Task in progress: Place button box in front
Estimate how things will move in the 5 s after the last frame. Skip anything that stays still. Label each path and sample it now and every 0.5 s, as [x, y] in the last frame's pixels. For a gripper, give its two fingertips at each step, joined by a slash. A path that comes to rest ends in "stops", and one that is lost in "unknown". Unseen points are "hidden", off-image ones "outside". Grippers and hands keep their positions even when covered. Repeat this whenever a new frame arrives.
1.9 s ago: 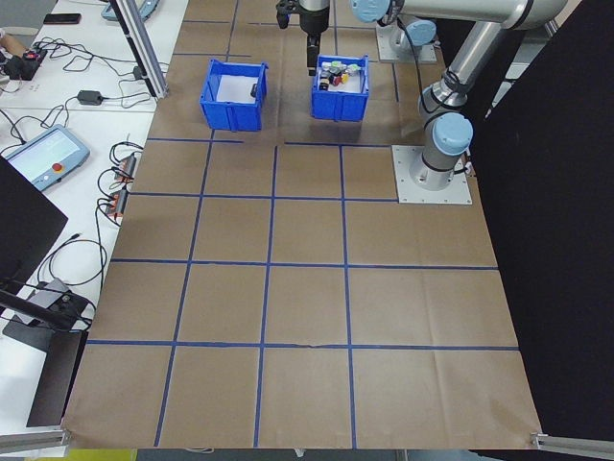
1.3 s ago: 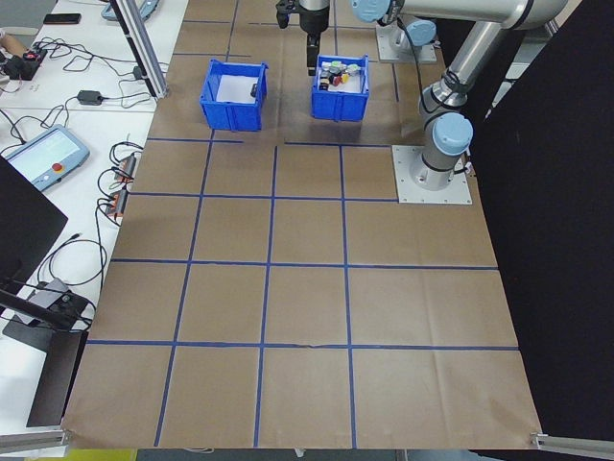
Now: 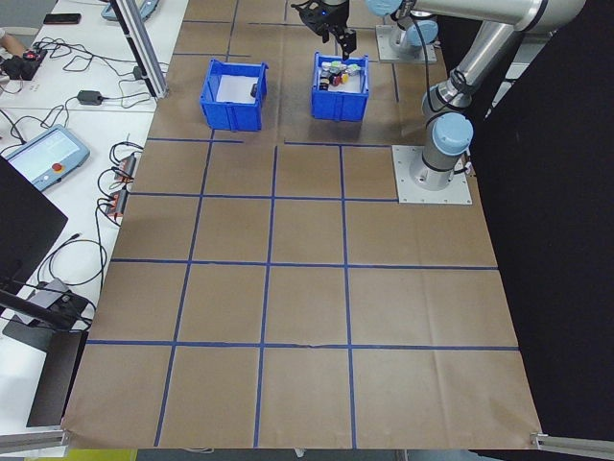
blue bin with colored buttons: [340, 87] [340, 87] [340, 87] [340, 87] [340, 87] [340, 87] [340, 87] [339, 87] [333, 88] [323, 89] [303, 88]
blue bin with one black part: [234, 95] [234, 95] [234, 95] [234, 95] [234, 95] [234, 95] [234, 95] [234, 96] [230, 86] [221, 64] [217, 42]
left gripper: outside outside outside [246, 45]/[270, 51] [247, 69]/[272, 73] [249, 79]/[272, 82] [251, 88]/[272, 91] [254, 90]/[267, 92] [253, 77]/[259, 79] [244, 55]/[251, 57] [238, 38]/[245, 40]
right gripper: [345, 59]/[329, 47] [358, 61]/[337, 52] [371, 64]/[346, 56] [378, 68]/[351, 62] [378, 73]/[351, 68] [377, 77]/[352, 73] [376, 82]/[352, 79] [370, 83]/[357, 81] [363, 82]/[357, 80] [356, 82]/[350, 80] [336, 80]/[331, 78]

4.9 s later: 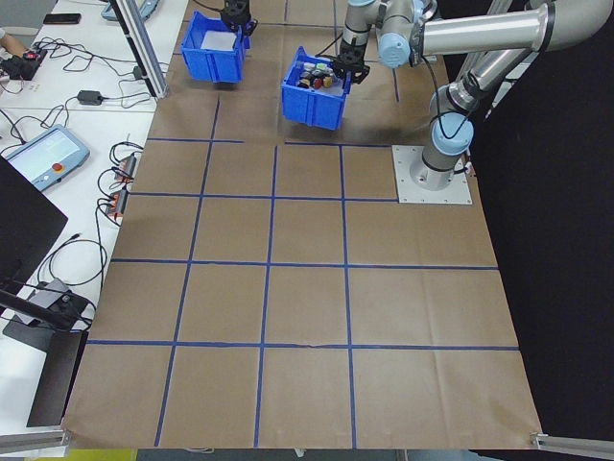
blue bin with colored buttons: [316, 89] [266, 83] [219, 78] [219, 81] stops
blue bin with one black part: [215, 48] [223, 24] [231, 2] [254, 2] [276, 2] [290, 4] [297, 8] [304, 16] [311, 33] [316, 49] [318, 63]
left gripper: [238, 38]/[245, 40] outside outside outside outside outside outside [319, 15]/[325, 15] [330, 25]/[336, 25] [338, 36]/[343, 36] [340, 51]/[346, 52]
right gripper: [350, 82]/[344, 80] [297, 77]/[293, 74] [247, 72]/[243, 68] [247, 69]/[238, 65] [247, 66]/[233, 61] [255, 63]/[239, 56] [269, 62]/[253, 49] [287, 63]/[273, 47] [312, 72]/[306, 58] [327, 78]/[326, 65] [325, 79]/[325, 65]

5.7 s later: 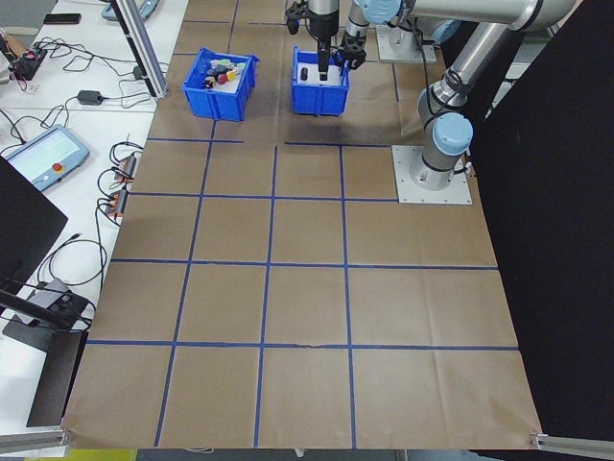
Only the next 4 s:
left gripper: [343, 72]/[349, 73] [343, 74]/[353, 75] [339, 61]/[351, 61] [336, 46]/[349, 45] [334, 37]/[347, 35] outside outside outside outside

